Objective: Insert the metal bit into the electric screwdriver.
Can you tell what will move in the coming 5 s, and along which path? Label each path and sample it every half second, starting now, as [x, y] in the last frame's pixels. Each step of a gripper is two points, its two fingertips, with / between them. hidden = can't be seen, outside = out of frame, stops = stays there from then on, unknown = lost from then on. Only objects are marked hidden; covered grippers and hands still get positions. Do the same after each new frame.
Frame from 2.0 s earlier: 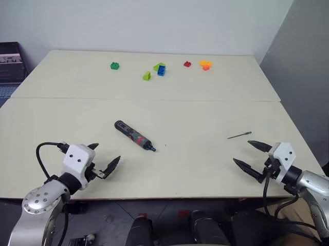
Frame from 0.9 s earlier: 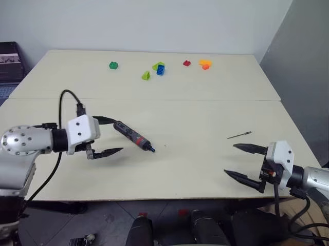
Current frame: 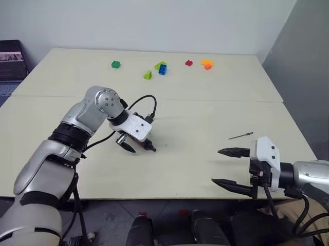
dark electric screwdriver: [134, 135] [134, 135] [134, 135] [135, 136] [138, 137] [142, 136] [156, 125] [170, 110] [169, 112] stops
left gripper: [149, 137]/[136, 153] [151, 139]/[139, 153] [153, 139]/[143, 153] [154, 140]/[144, 153] [154, 143]/[148, 152] [157, 142]/[154, 149] [167, 120]/[169, 126] [174, 92]/[181, 97] [172, 94]/[179, 99] [171, 95]/[179, 101] [169, 94]/[177, 100]
right gripper: [217, 152]/[211, 179] [214, 153]/[208, 181] [213, 154]/[207, 182] [213, 154]/[207, 182] [213, 154]/[208, 183] [213, 154]/[208, 183] [214, 138]/[206, 166] [215, 112]/[204, 138] [225, 111]/[218, 137] [239, 114]/[236, 139] [239, 126]/[245, 144]

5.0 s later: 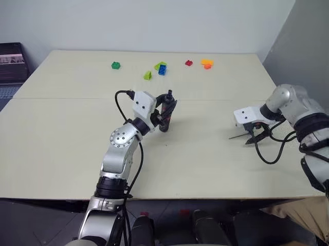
dark electric screwdriver: [167, 112] [164, 113] [161, 112] [161, 109] [163, 104] [161, 113] [166, 114] [167, 117] stops
thin metal bit: [240, 135] [240, 135] [236, 133] [227, 124] [202, 106] [184, 70] [176, 62] [173, 66] [171, 70] [169, 74] [169, 77]
left gripper: [169, 94]/[177, 100] [167, 95]/[174, 100] [164, 95]/[172, 100] [164, 92]/[172, 96] [163, 85]/[173, 90] [161, 95]/[170, 99] [165, 96]/[174, 99] [167, 98]/[177, 102] stops
right gripper: [239, 126]/[245, 144] [240, 131]/[243, 143] [237, 132]/[237, 135] [227, 123]/[226, 125] [203, 106]/[202, 108] [183, 74]/[182, 76] [175, 67]/[174, 69] [172, 71]/[172, 73] [170, 74]/[169, 76] [168, 78]/[167, 80] [168, 81]/[167, 83]

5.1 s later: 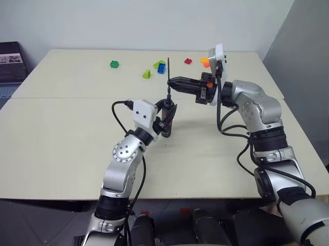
dark electric screwdriver: [168, 117] [168, 117] [169, 119] [171, 121] [171, 124] stops
thin metal bit: [169, 78] [168, 79] [171, 76] [176, 70] [178, 76] [177, 81] [175, 84] stops
left gripper: [168, 99]/[177, 104] [168, 99]/[177, 104] [170, 101]/[179, 106] [172, 102]/[182, 108] [173, 105]/[182, 111] stops
right gripper: [168, 81]/[167, 83] [167, 82]/[167, 84] [170, 79]/[170, 81] [174, 74]/[174, 76] [177, 80]/[176, 82] [175, 85]/[174, 88] [173, 88]/[173, 90] stops

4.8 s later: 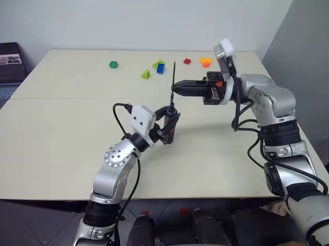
dark electric screwdriver: [170, 125] [170, 125] [170, 125] [170, 125] [170, 125] [170, 125] [168, 121] [156, 107] [157, 109] [161, 115] [161, 117]
thin metal bit: [173, 83] [174, 84] [174, 86] [172, 89] [173, 90] [174, 91] [174, 86] [185, 92] [190, 105] [193, 120] [193, 126]
left gripper: [171, 106]/[180, 113] [171, 106]/[180, 113] [171, 106]/[180, 113] [171, 106]/[180, 113] [171, 106]/[180, 113] [171, 106]/[180, 113] [170, 102]/[178, 109] [168, 101]/[172, 106] [171, 107]/[173, 115] [176, 114]/[176, 127] [176, 109]/[174, 127]
right gripper: [172, 87]/[171, 89] [173, 88]/[172, 90] [172, 89]/[172, 91] [171, 91]/[171, 95] [171, 92]/[171, 99] [171, 92]/[171, 104] [190, 89]/[189, 112] [221, 97]/[214, 124] [232, 101]/[225, 130] [239, 105]/[231, 133] [242, 106]/[234, 134]

